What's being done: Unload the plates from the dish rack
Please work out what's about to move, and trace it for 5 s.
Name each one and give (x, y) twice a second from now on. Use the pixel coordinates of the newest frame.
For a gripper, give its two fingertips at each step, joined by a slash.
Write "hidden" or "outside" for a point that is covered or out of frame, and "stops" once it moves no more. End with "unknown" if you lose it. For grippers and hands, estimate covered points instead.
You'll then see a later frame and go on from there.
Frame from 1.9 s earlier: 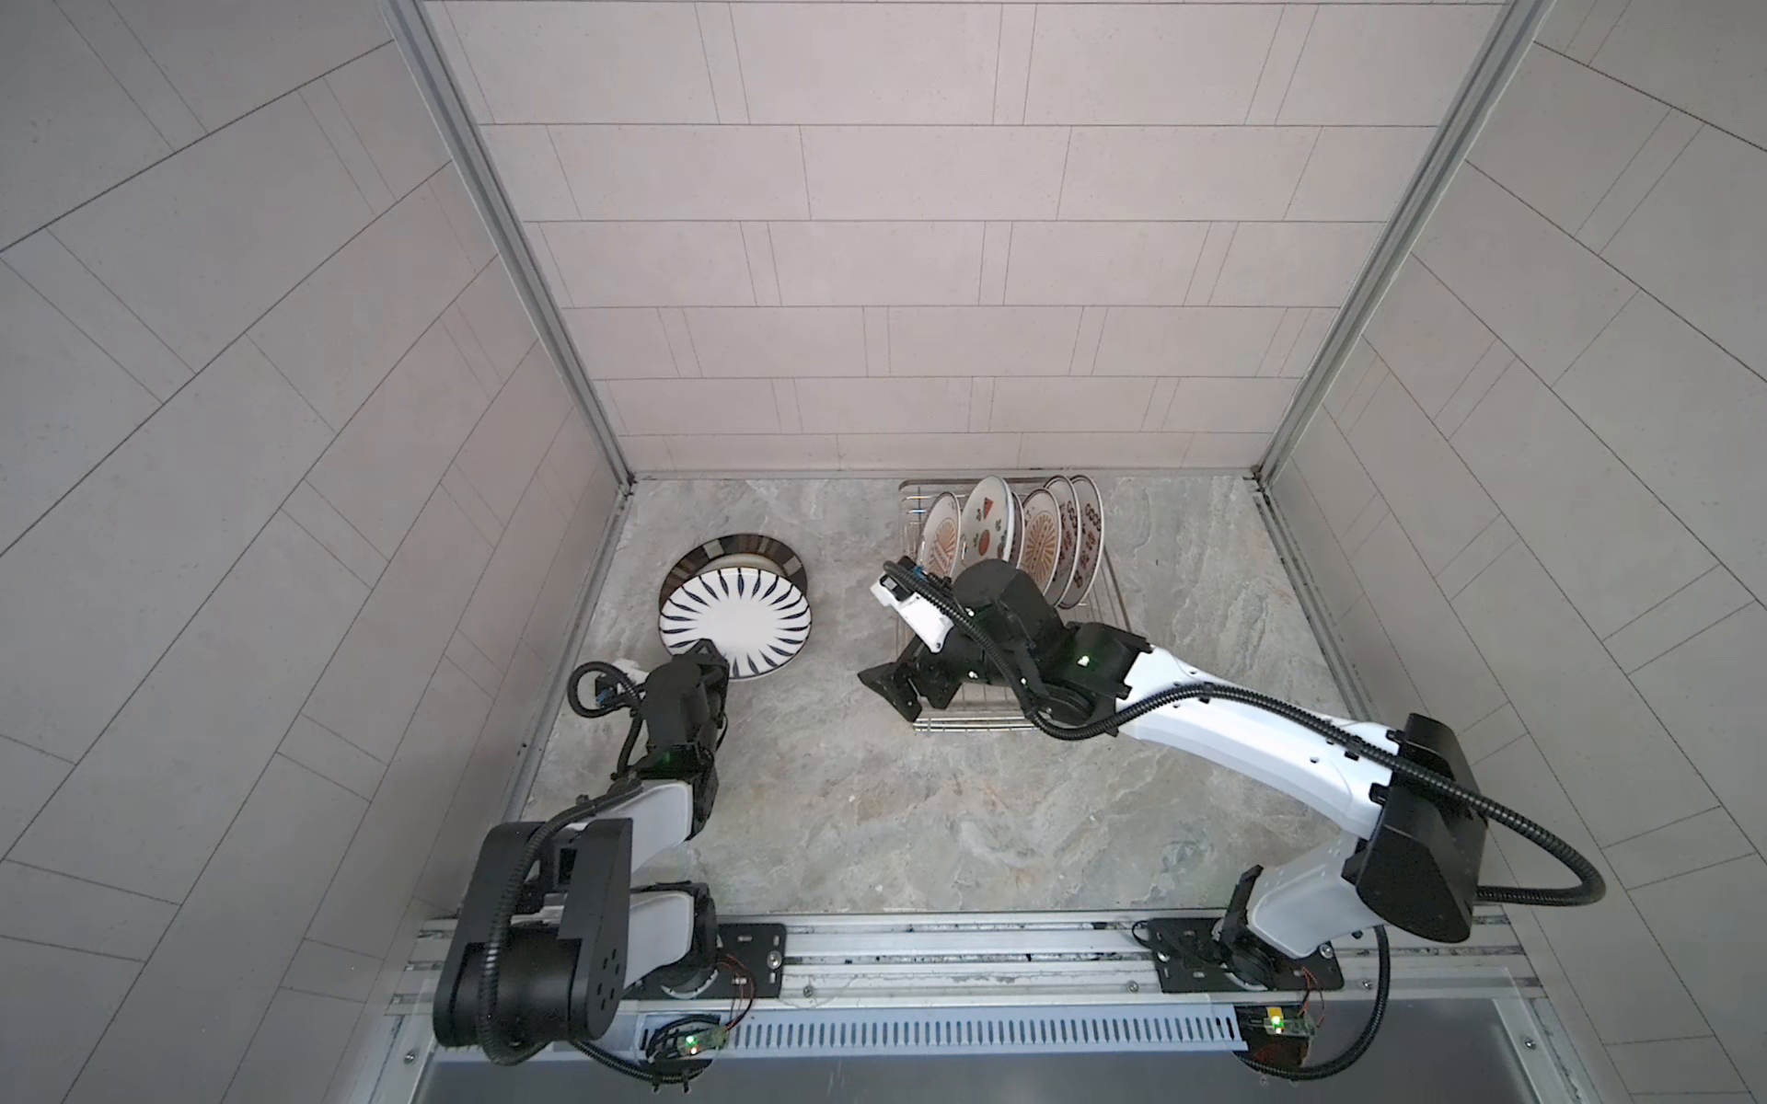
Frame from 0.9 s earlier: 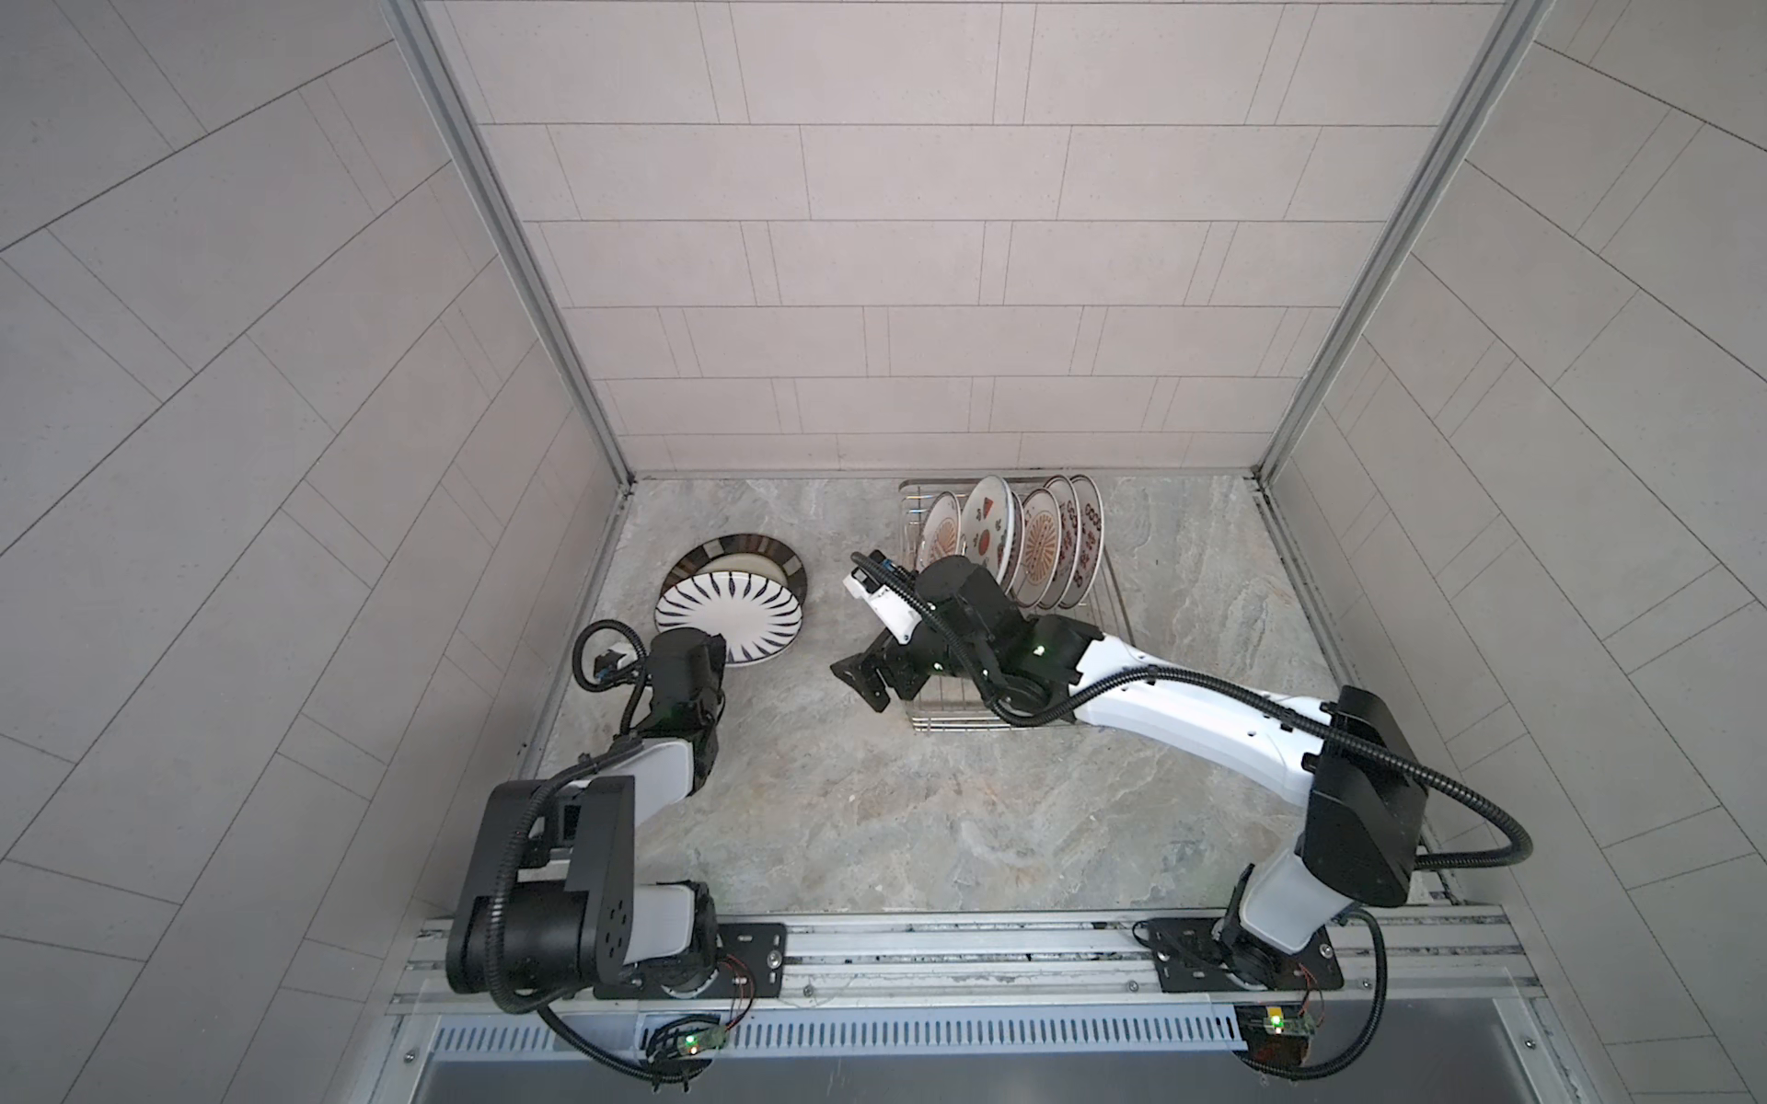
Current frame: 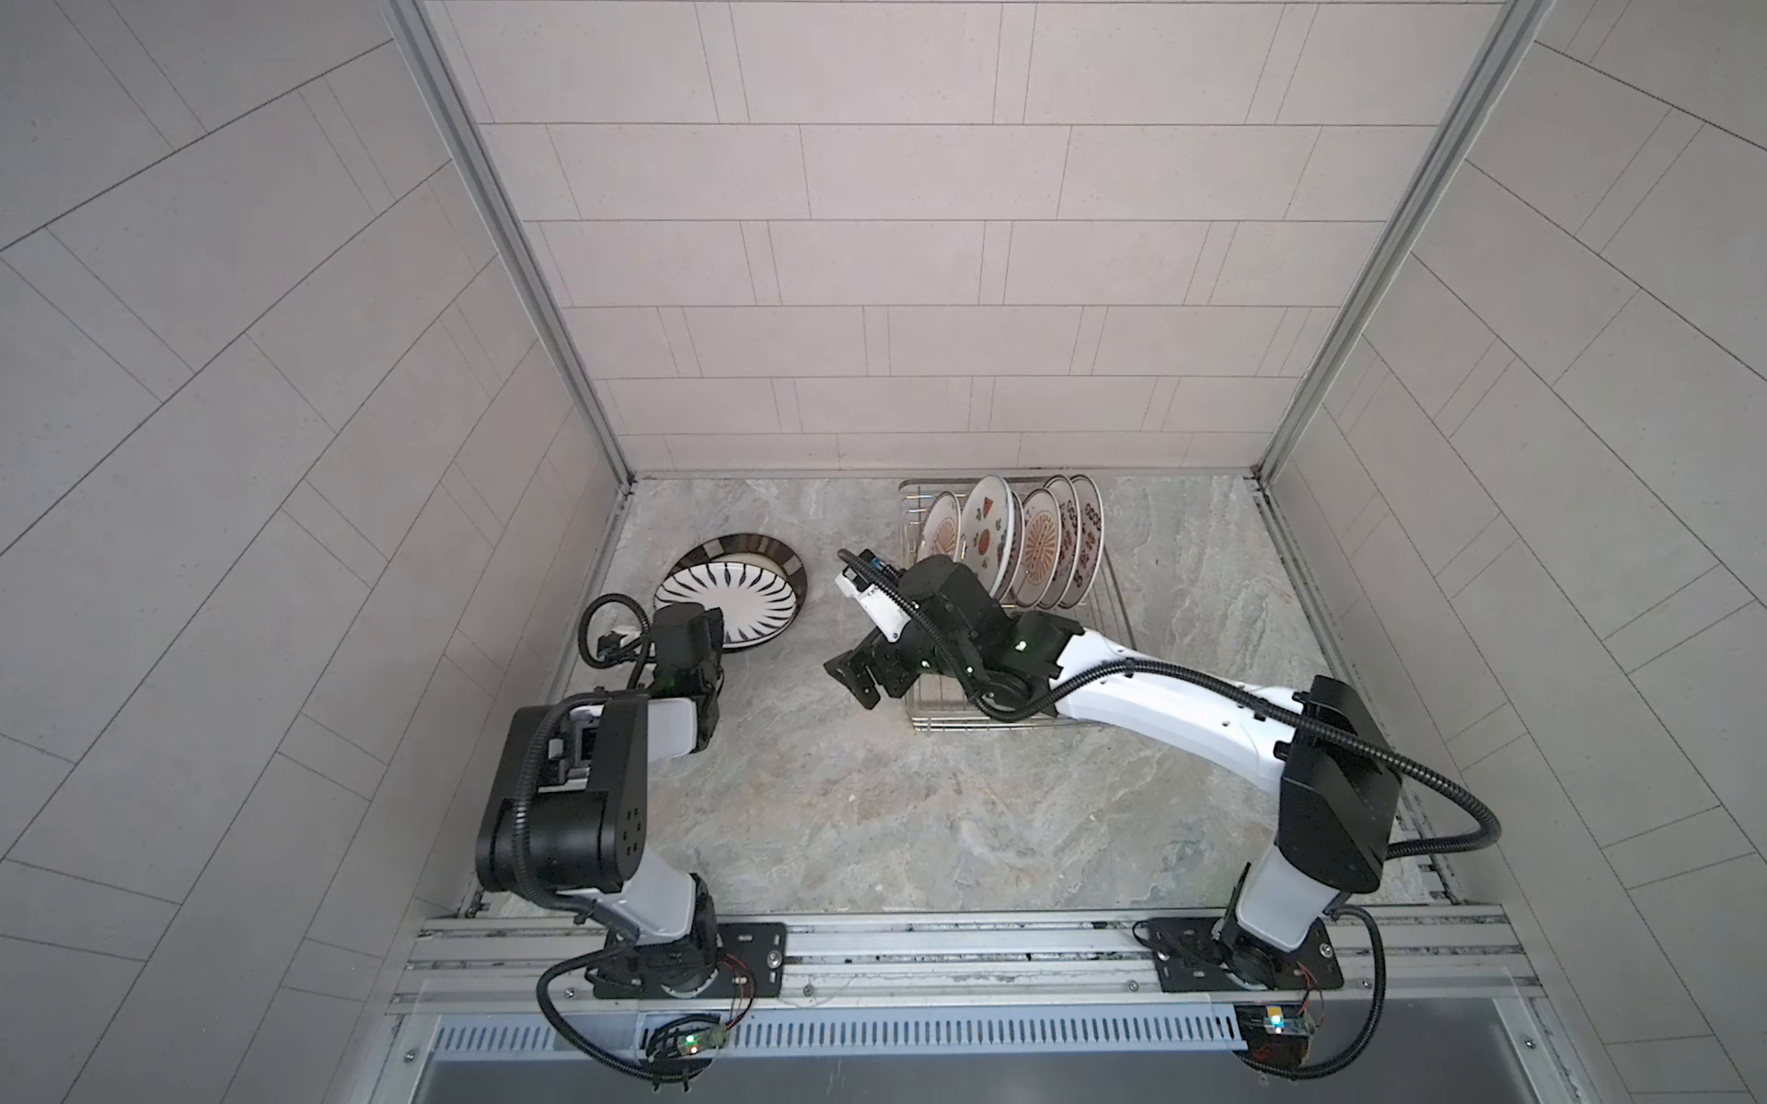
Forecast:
left gripper: (701, 615)/(701, 629) (699, 611)/(699, 625) (698, 605)/(698, 623) (698, 599)/(698, 622) (698, 593)/(698, 621) (698, 586)/(698, 619) (694, 582)/(697, 618) (735, 579)/(747, 613) (788, 594)/(812, 624) (827, 623)/(862, 647) (861, 647)/(907, 666)
right gripper: (823, 662)/(870, 707) (823, 662)/(870, 707) (824, 664)/(870, 708) (827, 668)/(872, 712) (830, 672)/(874, 716) (831, 673)/(875, 718) (834, 680)/(883, 728) (871, 666)/(917, 724) (919, 630)/(951, 690) (959, 590)/(976, 644) (988, 551)/(993, 600)

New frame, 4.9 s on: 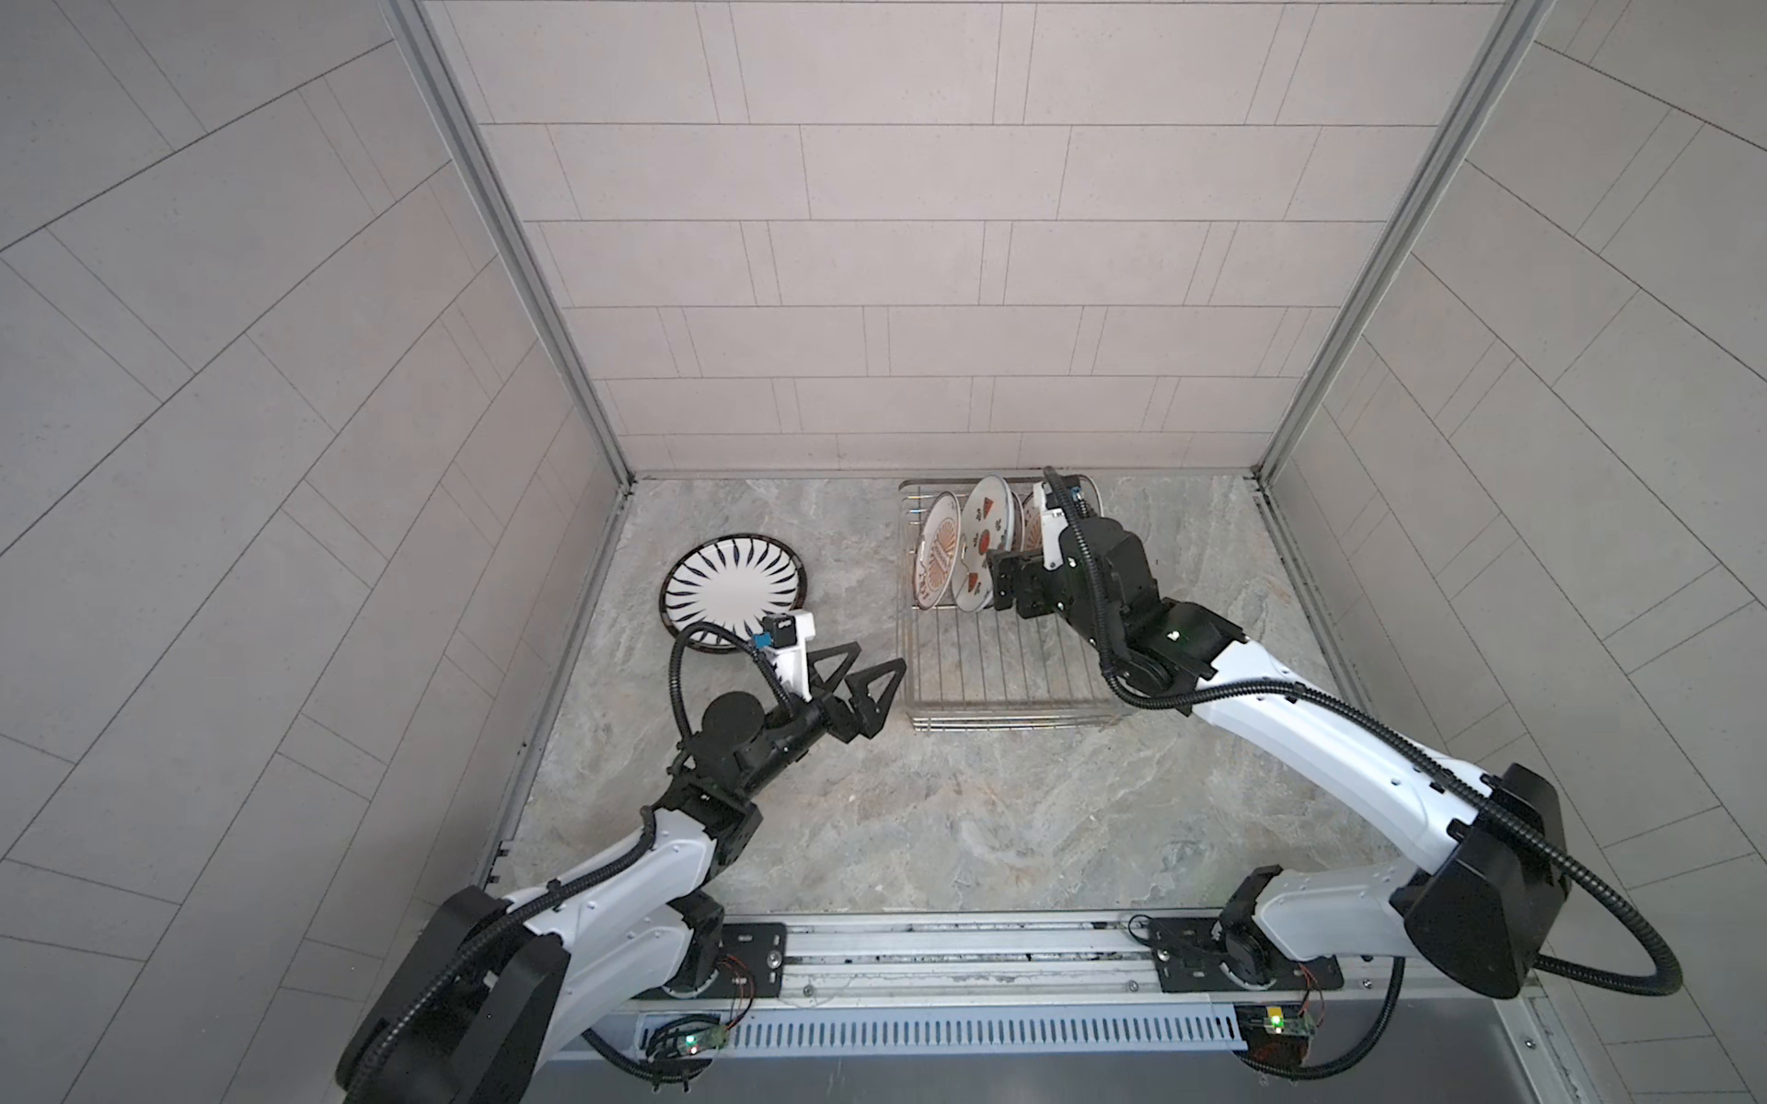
white watermelon pattern plate: (986, 541) (986, 541) (986, 541) (986, 541) (986, 541) (986, 541) (986, 541) (988, 541) (996, 538) (1014, 548) (1026, 572)
right gripper: (991, 558)/(997, 607) (977, 531)/(983, 576) (974, 523)/(983, 561) (969, 519)/(984, 553) (969, 519)/(988, 543) (972, 519)/(985, 532) (975, 519)/(983, 527) (980, 516)/(988, 525) (996, 514)/(1004, 522) (1028, 525)/(1036, 533) (1060, 547)/(1066, 556)

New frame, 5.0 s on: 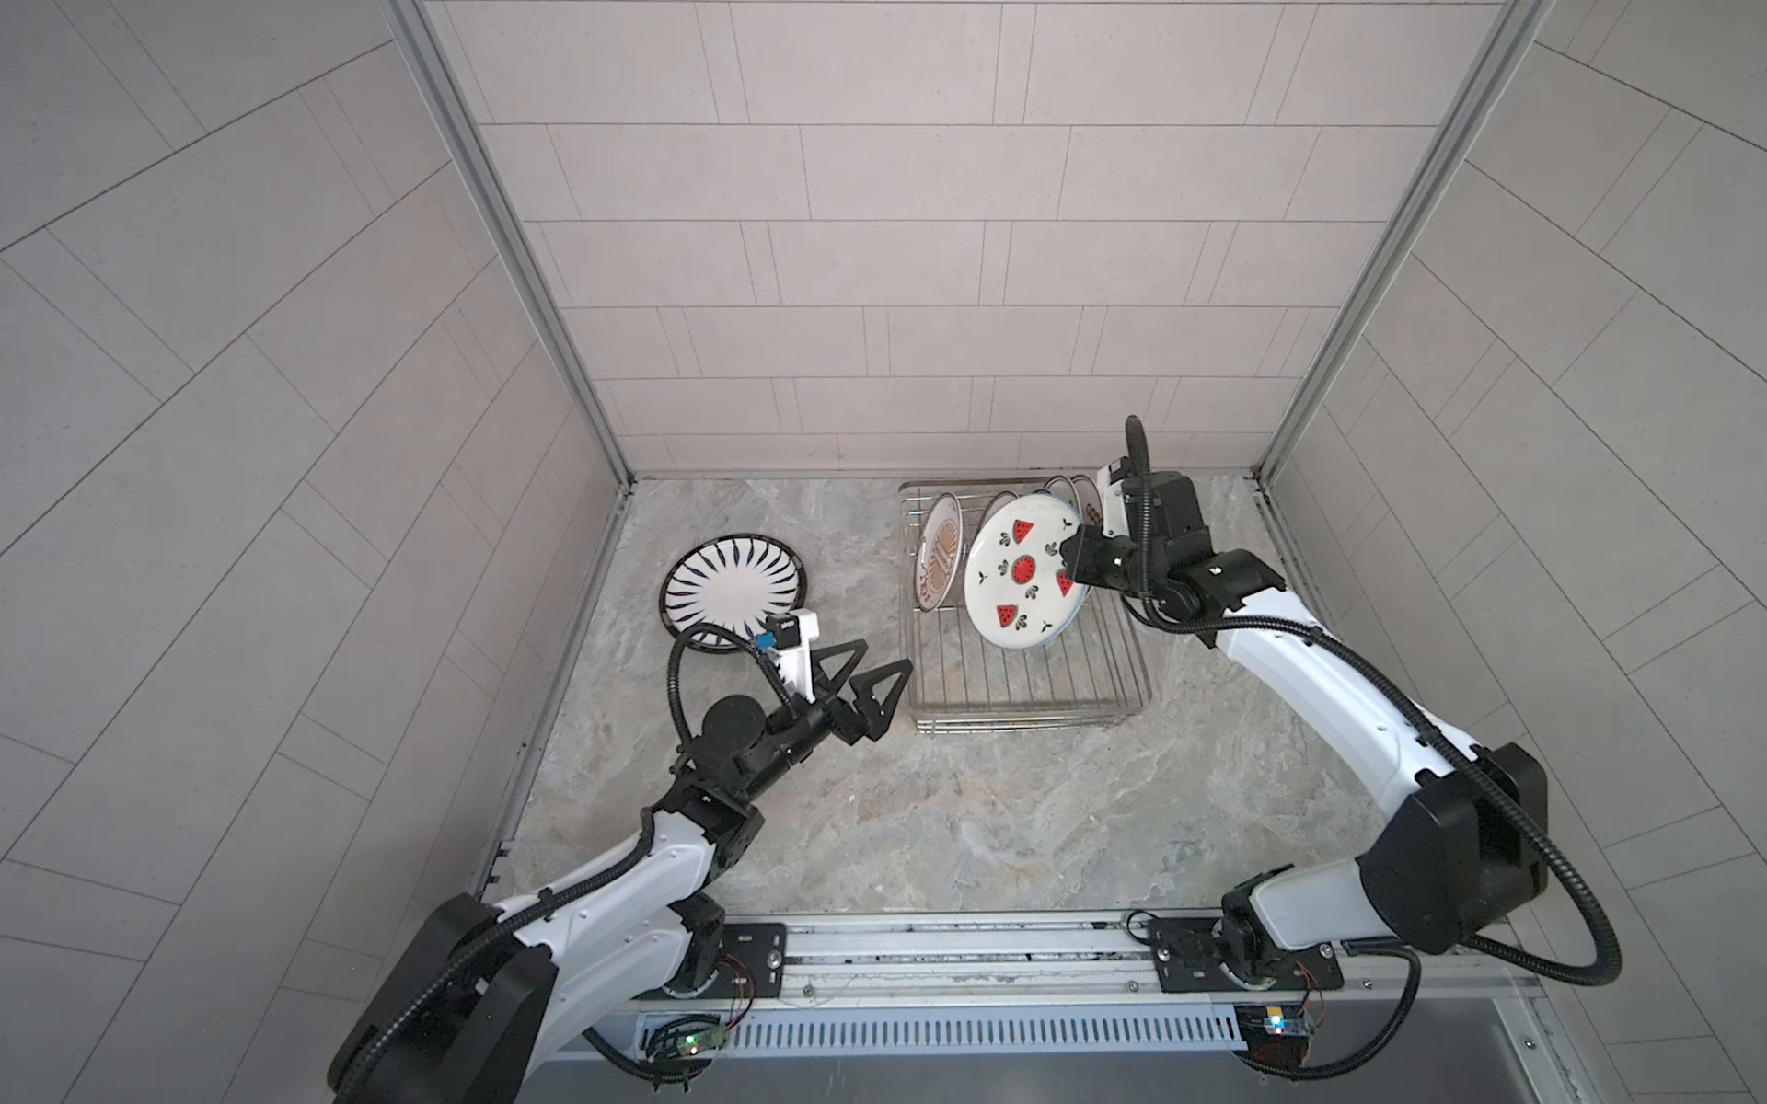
white watermelon pattern plate: (1027, 571) (1016, 581) (1004, 597) (982, 622) (974, 626) (967, 619) (964, 623) (938, 617) (889, 593) (827, 577) (773, 579)
left gripper: (867, 643)/(911, 662) (893, 639)/(922, 647) (923, 629)/(935, 632) (930, 624)/(927, 632) (927, 624)/(925, 632) (926, 622)/(923, 630) (925, 627)/(922, 635) (901, 623)/(899, 632) (855, 607)/(854, 617) (797, 599)/(797, 610) (751, 601)/(751, 614)
right gripper: (1060, 546)/(1066, 555) (1056, 560)/(1064, 566) (1046, 577)/(1054, 583) (1026, 594)/(1032, 602) (1015, 597)/(1023, 603) (1006, 585)/(1013, 593) (993, 581)/(1009, 601) (993, 585)/(1021, 623) (1007, 589)/(1040, 642) (980, 606)/(1020, 666) (901, 618)/(944, 675)

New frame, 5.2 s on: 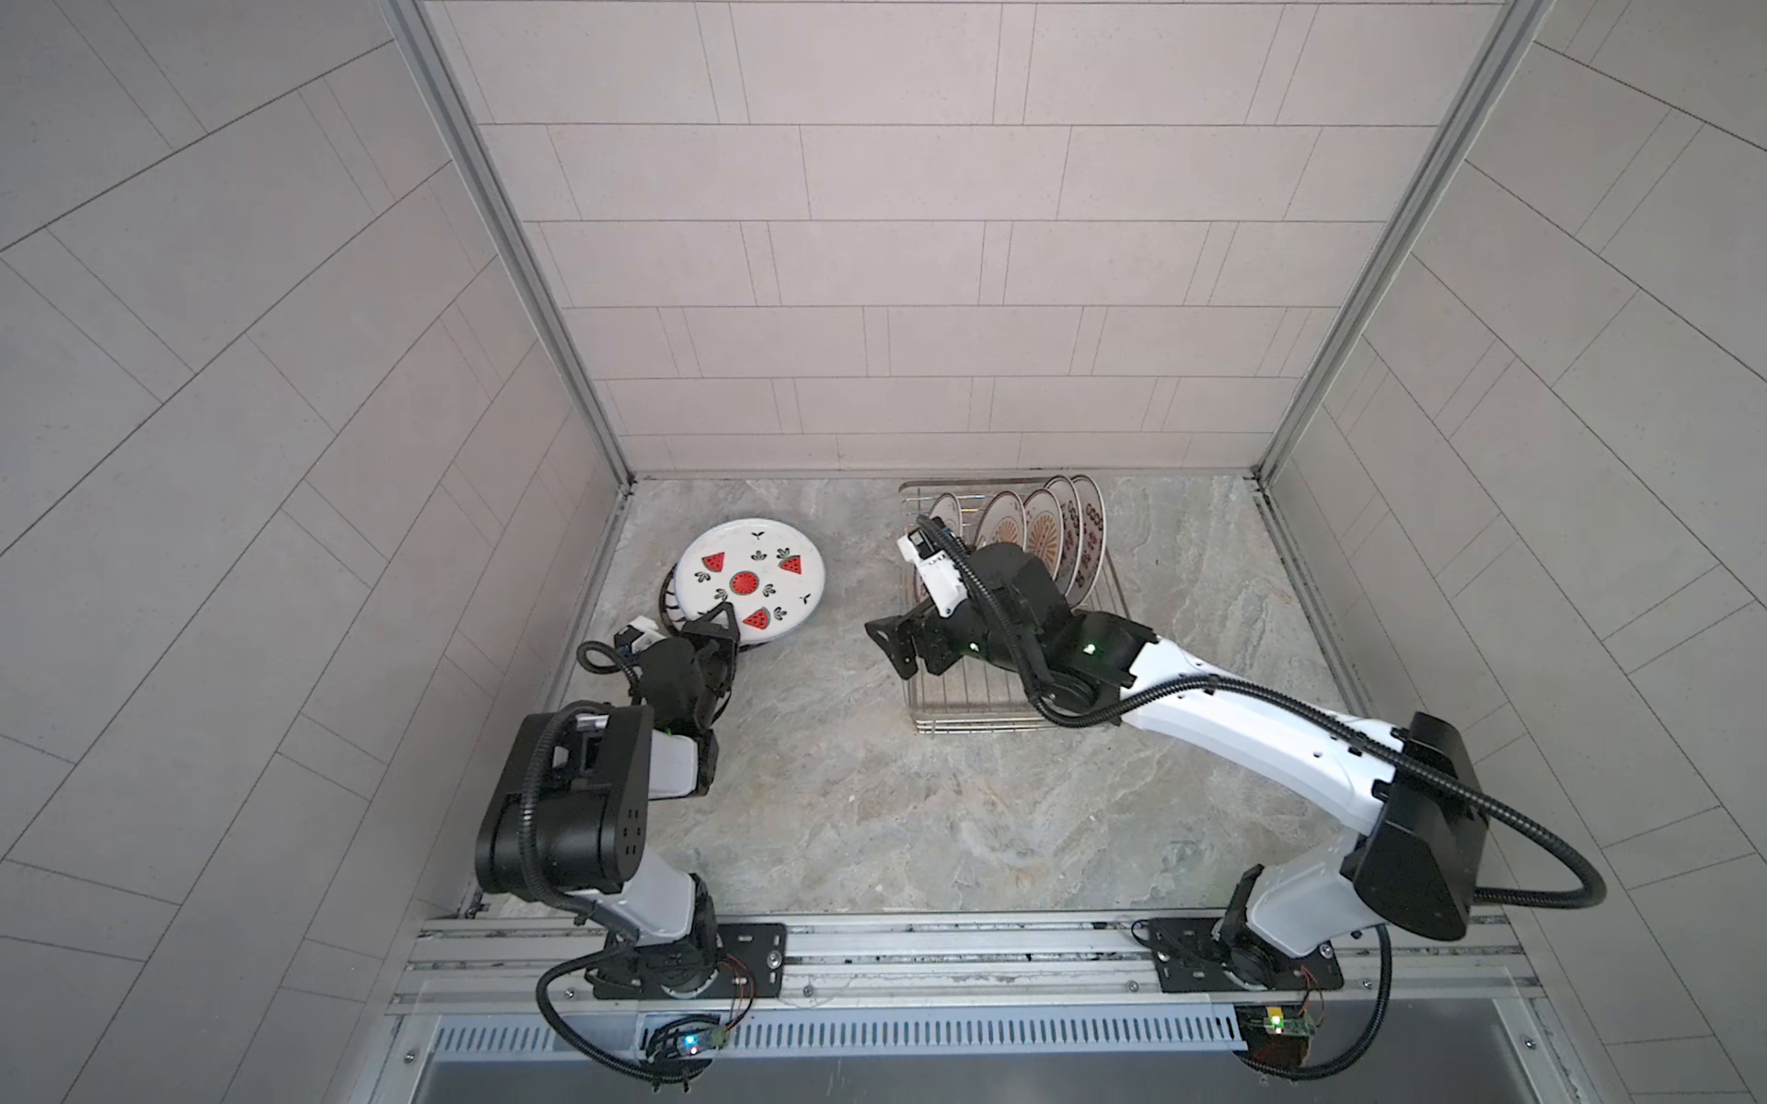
left gripper: (729, 602)/(729, 615) (716, 605)/(716, 619) (706, 607)/(706, 621) (702, 607)/(702, 621) (698, 607)/(698, 621) (696, 602)/(697, 622) (695, 597)/(698, 623) (692, 592)/(698, 621) (697, 587)/(705, 620) (760, 586)/(776, 618) (857, 633)/(867, 666)
right gripper: (864, 624)/(908, 679) (835, 626)/(874, 674) (820, 627)/(855, 674) (818, 631)/(853, 677) (817, 635)/(850, 679) (817, 635)/(850, 679) (817, 635)/(850, 679) (818, 637)/(851, 682) (828, 642)/(862, 691) (893, 650)/(927, 711) (988, 635)/(1003, 700)

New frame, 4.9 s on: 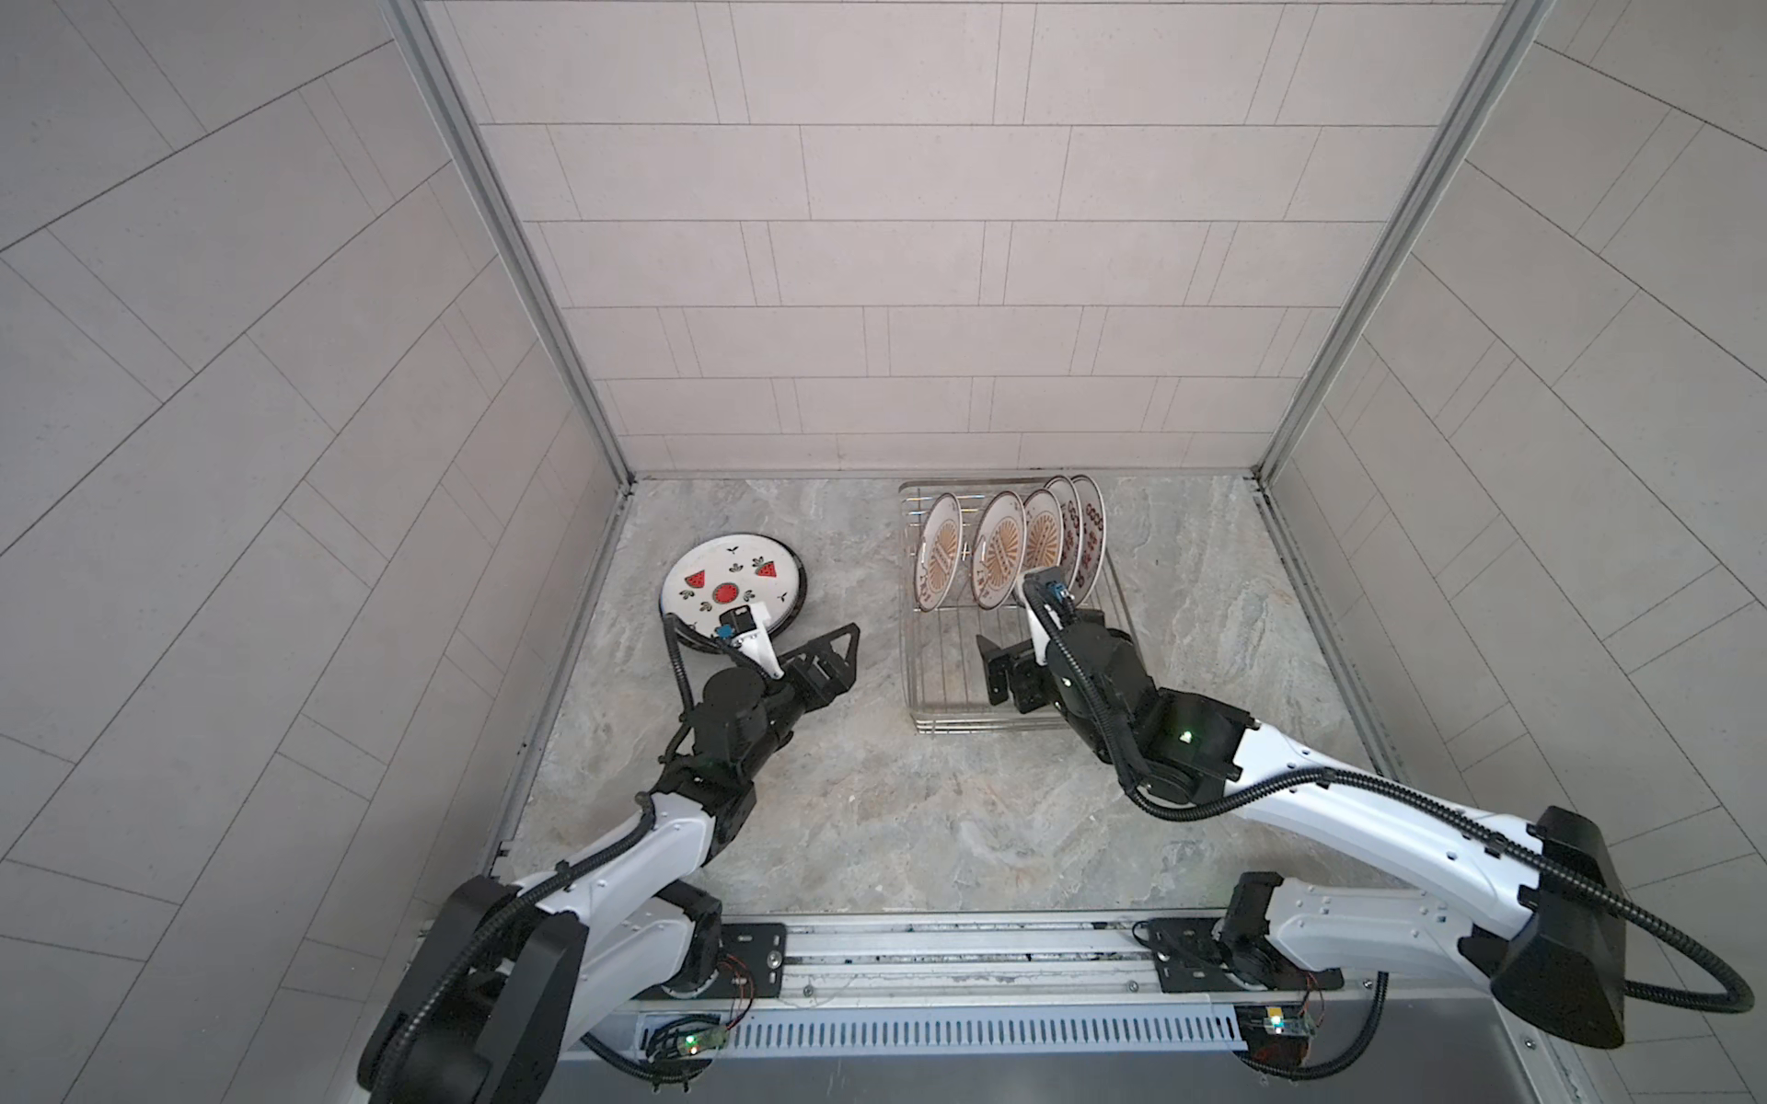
left gripper: (853, 627)/(853, 671) (883, 655)/(927, 666) stops
right gripper: (977, 638)/(994, 704) (1036, 602)/(1040, 662) (1048, 554)/(1049, 607) (1041, 518)/(1044, 567) (1041, 517)/(1047, 564) (1044, 519)/(1051, 564) (1047, 519)/(1058, 553) (1050, 519)/(1066, 543) (1053, 519)/(1064, 531) (1065, 522)/(1073, 530) (1080, 527)/(1089, 535)

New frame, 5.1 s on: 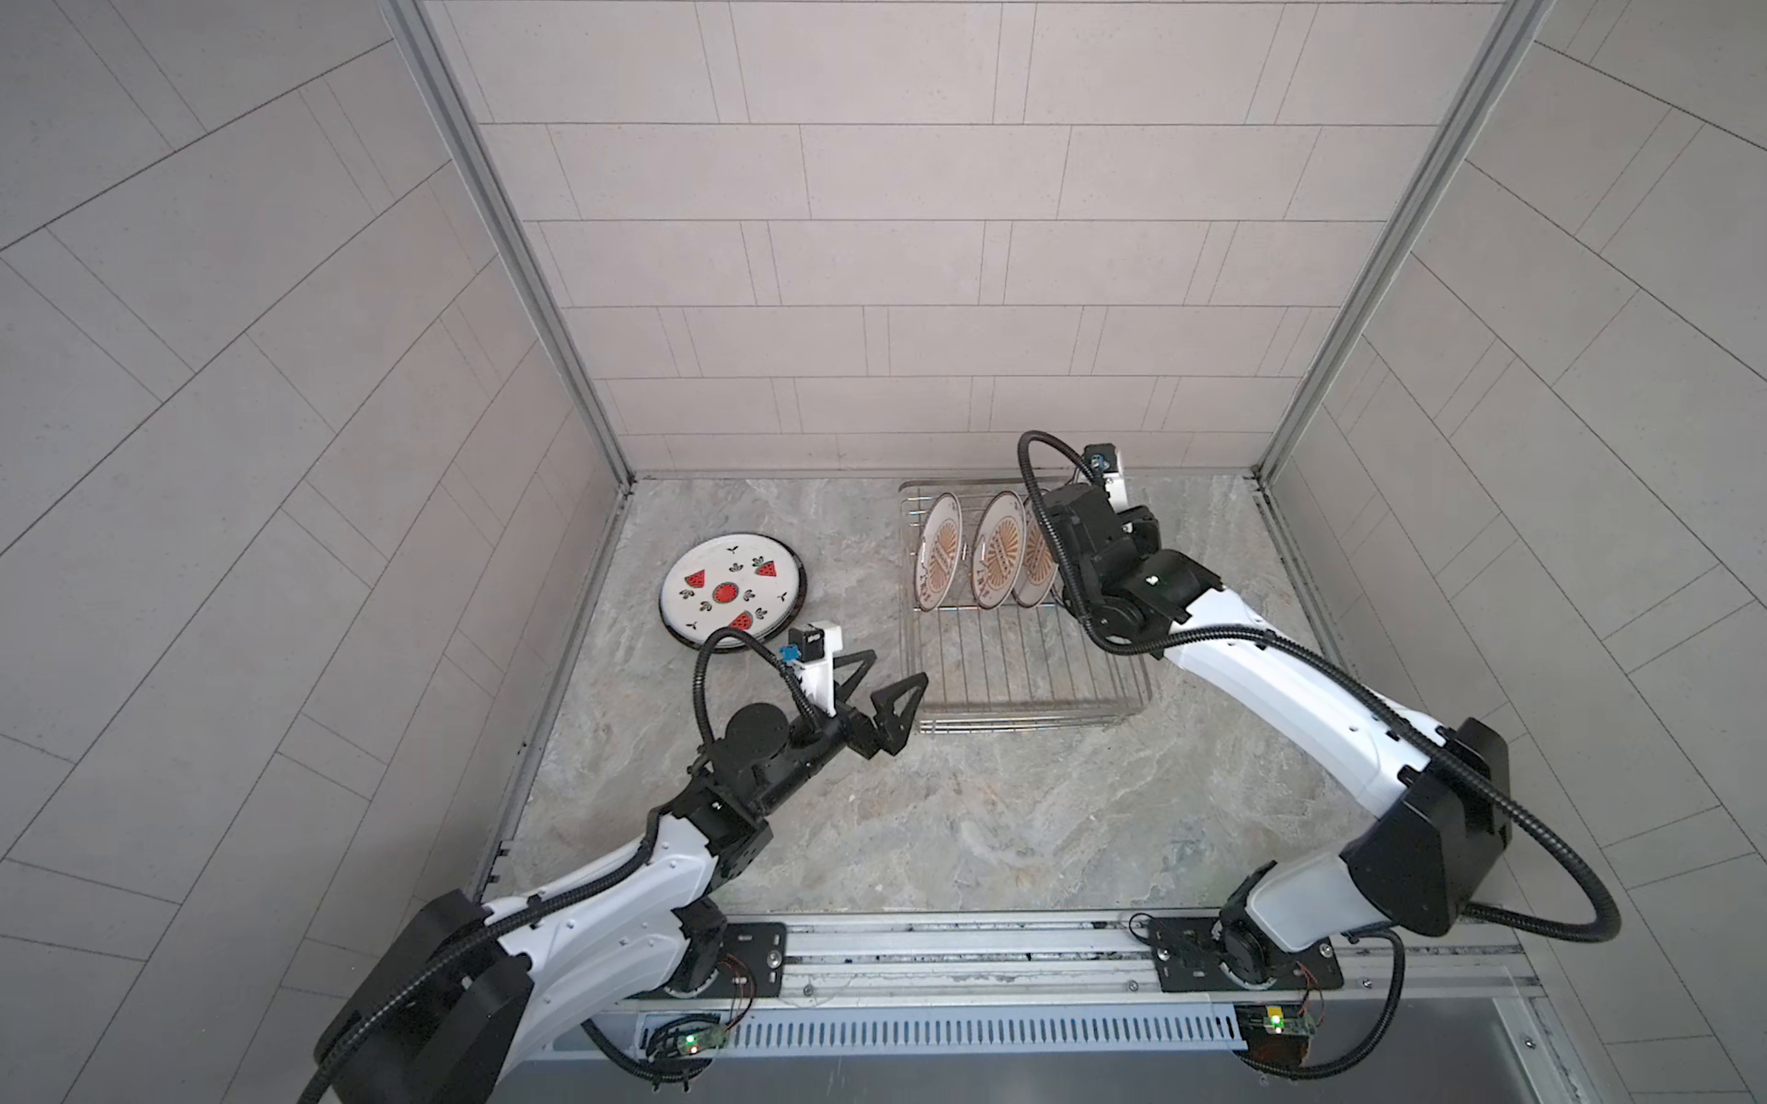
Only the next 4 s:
white plate with red characters: (1085, 541) (1105, 565) (1063, 612) (990, 623) (960, 631) (944, 633) (930, 635) (918, 632) (913, 638)
left gripper: (875, 654)/(928, 676) (877, 656)/(928, 678) (881, 660)/(928, 682) (883, 659)/(925, 678) (888, 658)/(912, 665) (891, 660)/(894, 667) (883, 661)/(886, 670) (873, 657)/(876, 666) (869, 663)/(871, 671)
right gripper: (1082, 527)/(1091, 535) (1119, 565)/(1127, 574) (1107, 606)/(1115, 614) (1042, 615)/(1050, 620) (1010, 623)/(1018, 628) (994, 623)/(1002, 628) (980, 624)/(988, 629) (967, 619)/(973, 627) (941, 622)/(968, 650)

